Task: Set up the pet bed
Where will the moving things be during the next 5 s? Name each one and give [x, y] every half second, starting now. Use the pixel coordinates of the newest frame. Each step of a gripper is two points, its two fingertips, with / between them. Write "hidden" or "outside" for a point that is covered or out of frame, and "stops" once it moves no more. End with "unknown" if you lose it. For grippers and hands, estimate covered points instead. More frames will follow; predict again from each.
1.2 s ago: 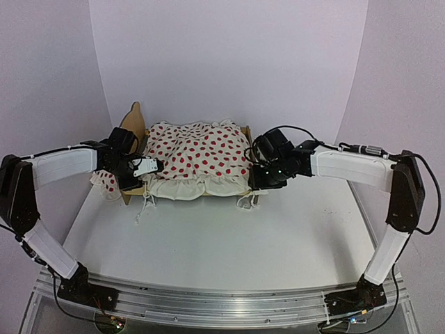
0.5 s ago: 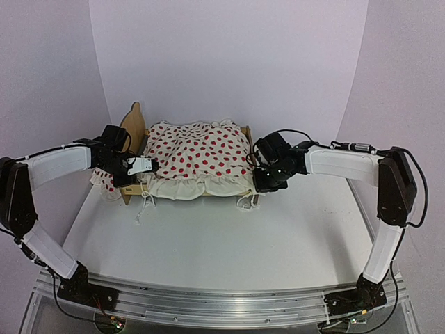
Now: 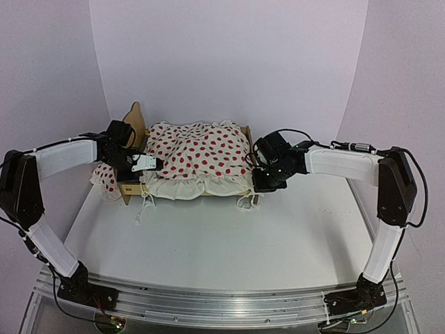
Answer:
strawberry-print ruffled blanket: [198, 160] [196, 162] [194, 164] [193, 166] [192, 167] [192, 168] [191, 170] [197, 174] [204, 180] stops
wooden pet bed frame: [186, 164] [186, 164] [185, 164] [185, 165] [185, 165] [185, 166] [186, 166] [190, 170] [196, 175] stops
robot's left gripper: [140, 174]/[140, 175] [119, 193]/[119, 193] [117, 190]/[117, 190] [113, 189]/[113, 189] [111, 182]/[107, 201] [152, 125]/[160, 136] [155, 134]/[167, 140] [165, 135]/[177, 141] [162, 142]/[174, 148] [166, 153]/[166, 153] [165, 152]/[165, 152]
robot's right gripper: [257, 188]/[257, 188] [258, 189]/[258, 189] [257, 200]/[258, 200] [256, 201]/[256, 201] [254, 178]/[265, 180] [247, 134]/[258, 136] [252, 157]/[257, 158] [273, 178]/[282, 180] [263, 133]/[273, 137] [261, 155]/[266, 157] [274, 147]/[274, 147]

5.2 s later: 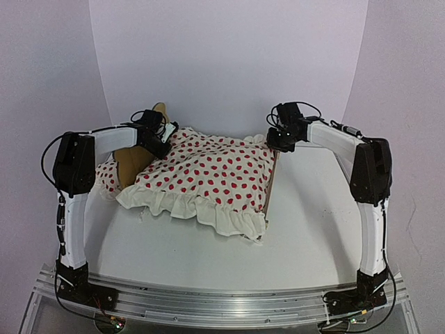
small strawberry-print pillow: [111, 178] [111, 178] [111, 178] [111, 178] [111, 178] [112, 160] [122, 98] [174, 112] [163, 141] [160, 153] [160, 154]
robot's left gripper: [164, 151]/[164, 151] [157, 147]/[159, 148] [145, 103]/[159, 111] [75, 126]/[92, 129] [99, 172]/[114, 170] [108, 160]/[108, 160] [113, 69]/[113, 69] [167, 119]/[167, 119] [157, 140]/[157, 140] [156, 128]/[162, 144] [114, 81]/[132, 91]
robot's right gripper: [268, 144]/[275, 146] [271, 147]/[281, 150] [268, 146]/[279, 149] [266, 150]/[277, 153] [269, 153]/[280, 156] [271, 150]/[282, 154] [269, 148]/[280, 152] [269, 151]/[280, 155] [269, 152]/[280, 156] [270, 155]/[283, 159] [299, 156]/[312, 162]

